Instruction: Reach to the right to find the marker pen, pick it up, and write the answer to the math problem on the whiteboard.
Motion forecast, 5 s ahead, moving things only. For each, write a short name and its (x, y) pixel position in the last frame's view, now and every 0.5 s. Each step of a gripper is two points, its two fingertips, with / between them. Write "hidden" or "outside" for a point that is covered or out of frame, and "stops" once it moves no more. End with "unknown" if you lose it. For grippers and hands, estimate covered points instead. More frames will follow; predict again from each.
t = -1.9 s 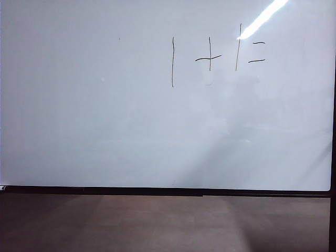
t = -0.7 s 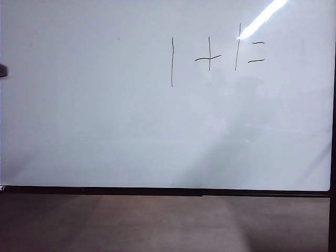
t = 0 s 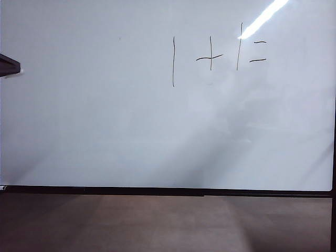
marker pen: hidden hidden hidden hidden hidden hidden hidden hidden (304, 5) (289, 28) (285, 22)
robot's right gripper: outside outside outside outside outside outside outside outside outside (299, 31)/(302, 33) (294, 28)/(298, 29)

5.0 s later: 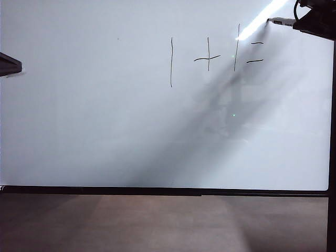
marker pen: (285, 22) (304, 20) (307, 39) (284, 41) (287, 44) (299, 42) (288, 38) (288, 46) (285, 63) (287, 72) (302, 68)
robot's right gripper: (294, 28)/(298, 29) (314, 27)/(318, 29) (315, 46)/(319, 48) (293, 47)/(297, 49) (296, 50)/(300, 52) (315, 50)/(319, 51) (295, 44)/(298, 46) (296, 53)/(299, 55) (291, 76)/(295, 78) (293, 87)/(296, 89) (324, 89)/(328, 91)

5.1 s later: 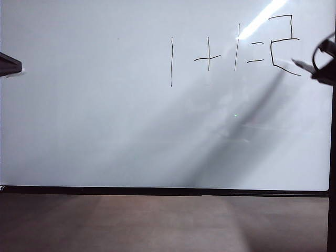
robot's left gripper: (17, 67)/(17, 67) outside outside outside stops
robot's right gripper: (314, 79)/(317, 81) outside outside outside outside outside outside outside outside outside unknown

